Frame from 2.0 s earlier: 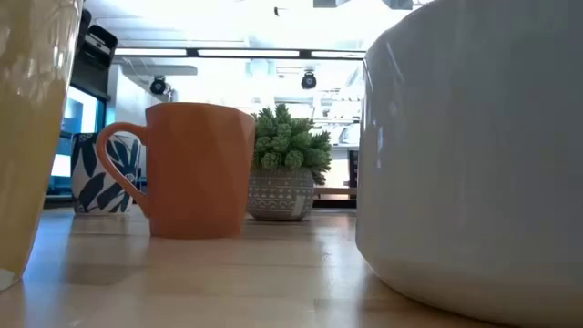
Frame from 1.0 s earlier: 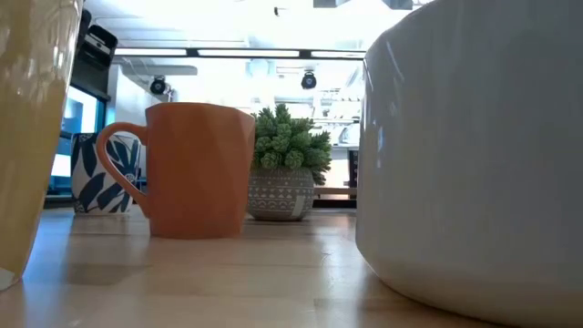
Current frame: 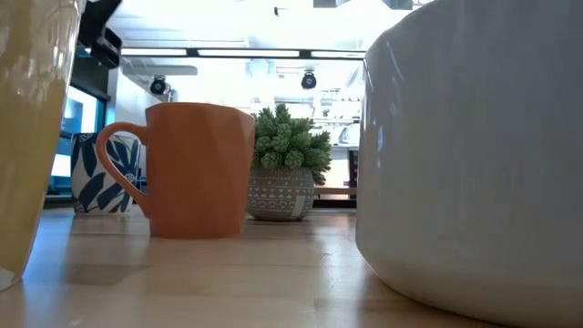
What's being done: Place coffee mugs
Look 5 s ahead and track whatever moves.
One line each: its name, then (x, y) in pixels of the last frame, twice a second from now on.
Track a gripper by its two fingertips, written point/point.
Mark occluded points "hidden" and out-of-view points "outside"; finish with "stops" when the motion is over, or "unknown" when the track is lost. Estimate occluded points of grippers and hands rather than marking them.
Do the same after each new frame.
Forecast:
white mug with blue leaf pattern: (106, 173) (106, 173) (106, 173) (106, 173) (106, 173) (106, 173) (106, 173) (116, 155) (143, 110) (170, 65) (205, 45)
left gripper: (122, 0)/(98, 0) (138, 6)/(120, 0) (143, 1)/(128, 0) (163, 0)/(146, 0) (173, 25)/(150, 25) (133, 105)/(107, 106) (122, 140)/(102, 138) (128, 144)/(112, 141) (160, 102)/(145, 100) (193, 61)/(179, 60) (227, 43)/(215, 41)

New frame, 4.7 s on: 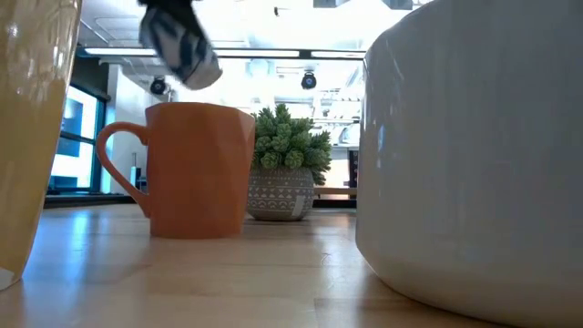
white mug with blue leaf pattern: (180, 46) (222, 43) (251, 71) (262, 106) hidden hidden hidden hidden hidden hidden hidden
left gripper: (206, 44)/(192, 44) (242, 42)/(231, 40) (265, 82)/(255, 77) (262, 130)/(253, 125) (250, 149)/(240, 145) (251, 162)/(241, 158) (248, 167)/(236, 165) (248, 158)/(234, 155) (245, 138)/(231, 136) (246, 66)/(232, 58) outside

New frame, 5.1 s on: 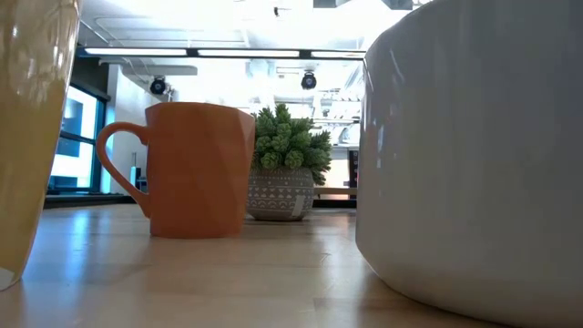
gray mug: hidden hidden hidden hidden hidden hidden (358, 75) (320, 66) (305, 123) (303, 148) (303, 155)
left gripper: outside outside outside (139, 50)/(130, 23) (136, 53)/(126, 28) (135, 54)/(125, 29) (133, 57)/(123, 34) stops
right gripper: outside outside outside (417, 121)/(435, 121) (409, 149)/(425, 149) (400, 146)/(411, 146) (357, 67)/(367, 68) (306, 55)/(315, 55) (291, 117)/(300, 117) (292, 143)/(301, 143) (293, 149)/(302, 149)

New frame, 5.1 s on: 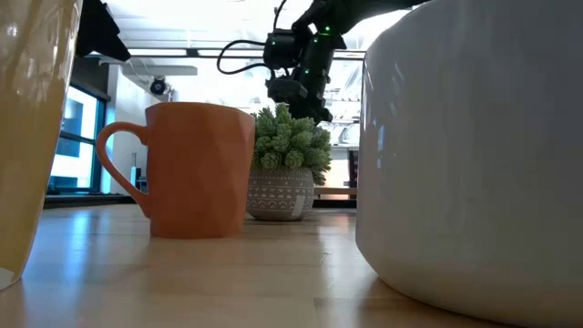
right gripper: (293, 149)/(302, 149) (294, 150)/(303, 150) (298, 154)/(307, 154) (294, 157)/(306, 157) (293, 146)/(306, 145) (303, 122)/(314, 120) (330, 131)/(337, 131) (328, 153)/(334, 153) (312, 154)/(319, 154) (297, 149)/(304, 150) (289, 148)/(297, 149)

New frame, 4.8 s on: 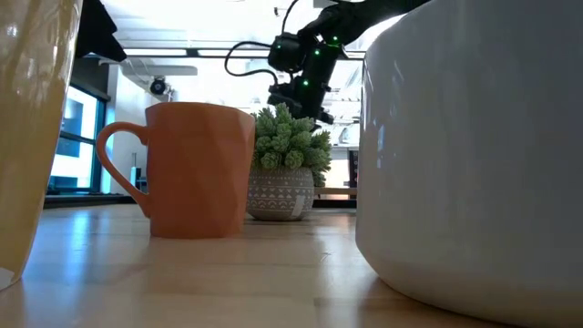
left gripper: (127, 57)/(118, 29) (127, 57)/(118, 29) (127, 57)/(118, 29) (127, 57)/(118, 29) (137, 56)/(130, 31) (144, 51)/(138, 25) (173, 28)/(169, 4) outside outside outside outside
right gripper: (291, 148)/(298, 149) (288, 148)/(295, 149) (279, 153)/(286, 154) (274, 100)/(280, 99) outside outside outside outside outside outside outside

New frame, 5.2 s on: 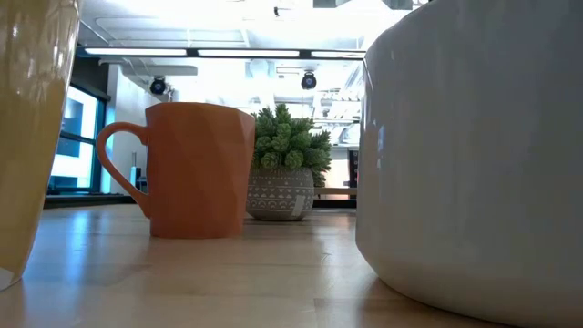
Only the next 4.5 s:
red and white mug: hidden hidden hidden hidden (195, 50) (233, 99) hidden hidden hidden hidden
left gripper: outside outside outside outside (188, 37)/(179, 38) (236, 107)/(227, 105) (234, 136)/(225, 134) (234, 144)/(225, 142) (237, 146)/(227, 144) (240, 148)/(228, 146)

